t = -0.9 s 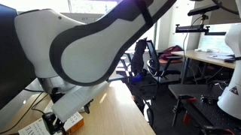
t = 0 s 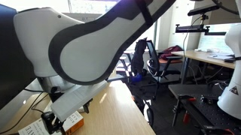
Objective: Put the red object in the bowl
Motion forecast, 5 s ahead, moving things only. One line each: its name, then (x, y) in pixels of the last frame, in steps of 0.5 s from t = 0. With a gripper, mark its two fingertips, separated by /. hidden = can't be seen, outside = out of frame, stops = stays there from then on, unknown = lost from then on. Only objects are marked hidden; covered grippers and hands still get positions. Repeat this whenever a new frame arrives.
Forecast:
gripper: (85, 113)/(64, 132) (91, 124)/outside outside outside outside outside outside outside outside outside outside

